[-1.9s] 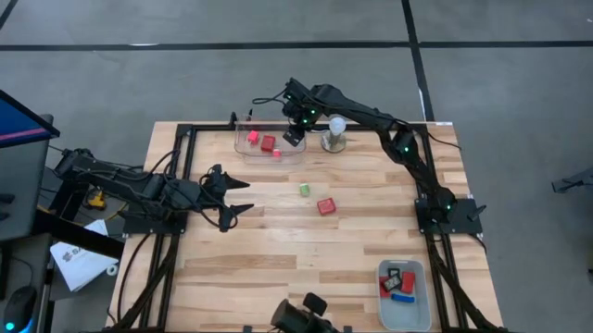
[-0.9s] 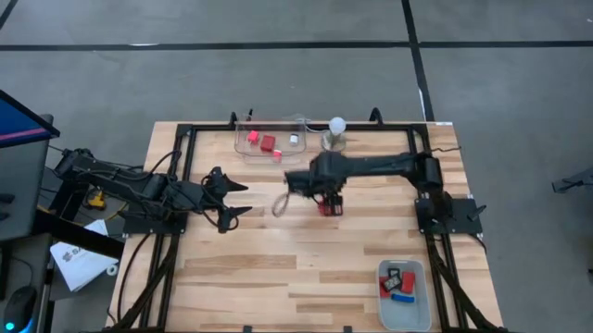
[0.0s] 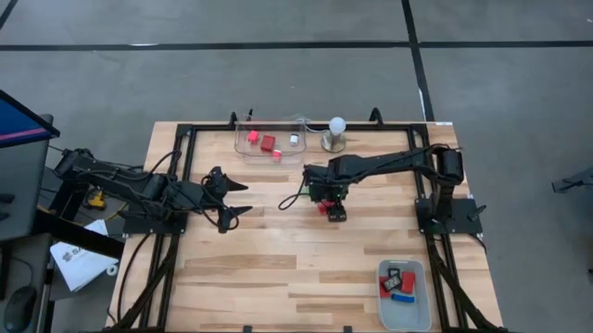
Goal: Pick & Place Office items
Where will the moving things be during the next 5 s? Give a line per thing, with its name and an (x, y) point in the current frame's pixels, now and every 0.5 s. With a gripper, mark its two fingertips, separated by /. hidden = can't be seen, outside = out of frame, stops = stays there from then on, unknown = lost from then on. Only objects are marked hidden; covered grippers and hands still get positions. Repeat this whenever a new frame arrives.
red rectangular box: (326, 206) (326, 206) (326, 206) (325, 206) (318, 200) (297, 141) (284, 125) (277, 126) (283, 132) (285, 137) (285, 142)
robot's right gripper: (331, 212)/(329, 197) (326, 211)/(324, 195) (329, 215)/(326, 197) (326, 212)/(326, 196) (318, 208)/(318, 197) (285, 151)/(288, 140) (285, 120)/(288, 112) (272, 133)/(275, 126) (281, 139)/(285, 131) (284, 139)/(289, 131) (278, 139)/(282, 129)

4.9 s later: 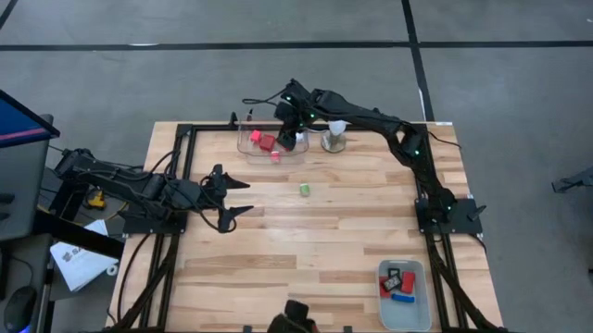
robot's right gripper: (278, 140)/(282, 130) (303, 178)/(306, 167) (302, 184)/(309, 173) (296, 184)/(307, 177) (303, 190)/(314, 182) (302, 190)/(313, 183) (303, 191)/(308, 187) (301, 192)/(306, 187) (297, 143)/(302, 140) (278, 125)/(283, 122) (285, 135)/(289, 131)

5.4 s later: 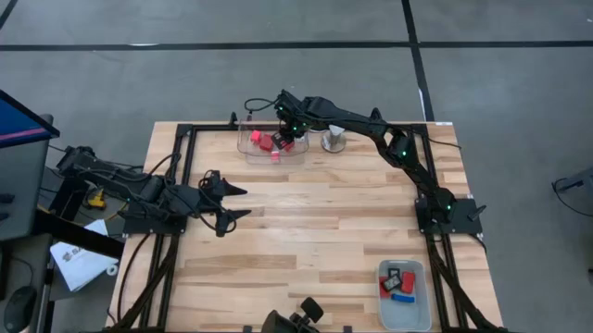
robot's right gripper: (285, 137)/(290, 134) (289, 143)/(294, 140) (290, 144)/(295, 141) (283, 139)/(290, 134) (269, 134)/(274, 130) (269, 127)/(269, 127) (283, 134)/(283, 134) (313, 137)/(313, 137) (323, 144)/(323, 144) (316, 144)/(316, 144) (314, 143)/(314, 143)

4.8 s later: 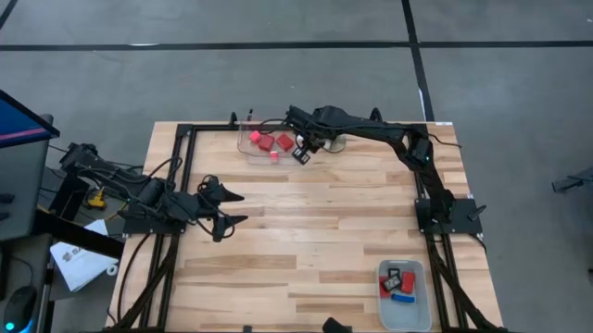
robot's left gripper: (245, 198)/(248, 216) (245, 198)/(248, 217) (236, 206)/(237, 225) (234, 205)/(230, 226) (232, 195)/(229, 215) (235, 195)/(231, 215) (237, 191)/(237, 207) stops
robot's right gripper: (311, 145)/(311, 145) (319, 129)/(319, 129) (338, 155)/(338, 155) (346, 183)/(346, 183) (332, 188)/(332, 188) (338, 191)/(338, 191) (347, 204)/(347, 204) (351, 203)/(351, 203) (364, 194)/(364, 194) (373, 191)/(373, 191) (371, 188)/(371, 188)

